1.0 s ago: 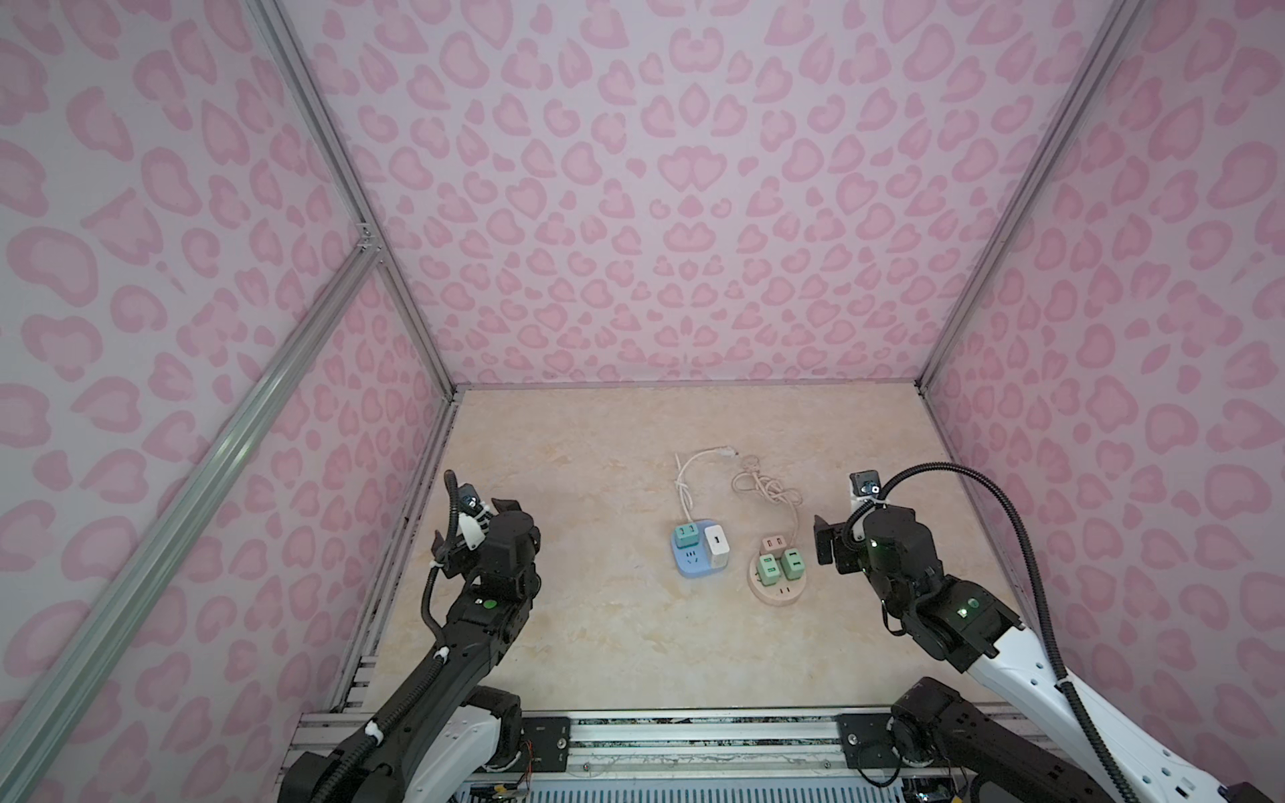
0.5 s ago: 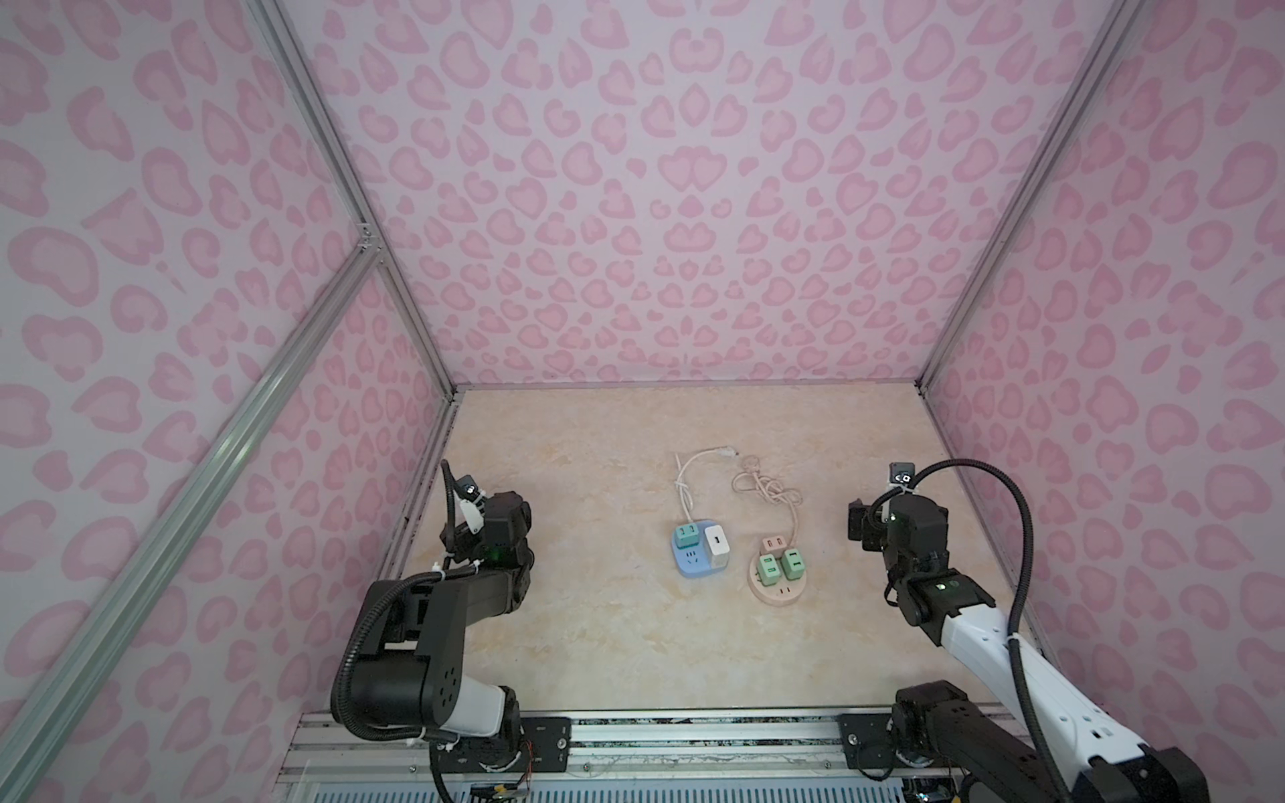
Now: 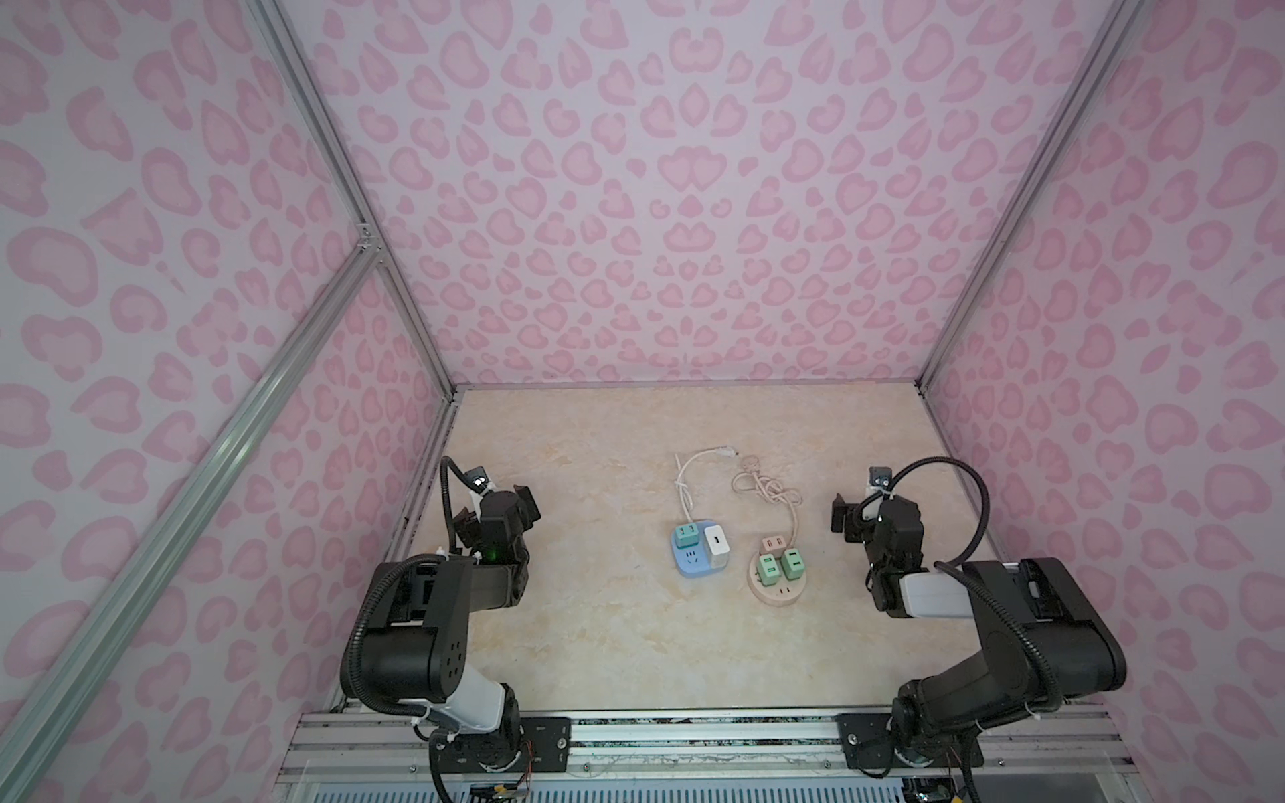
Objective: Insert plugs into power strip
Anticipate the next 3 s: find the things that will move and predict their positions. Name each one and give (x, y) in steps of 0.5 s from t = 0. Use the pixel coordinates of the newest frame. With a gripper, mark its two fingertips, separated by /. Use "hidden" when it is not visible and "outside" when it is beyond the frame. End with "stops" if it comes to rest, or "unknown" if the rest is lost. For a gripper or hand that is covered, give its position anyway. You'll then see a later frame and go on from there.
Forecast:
robot's left gripper: (470, 508)/(516, 489) (472, 506)/(518, 487) (472, 506)/(519, 487) (492, 513)/(540, 502) (481, 500)/(528, 485) stops

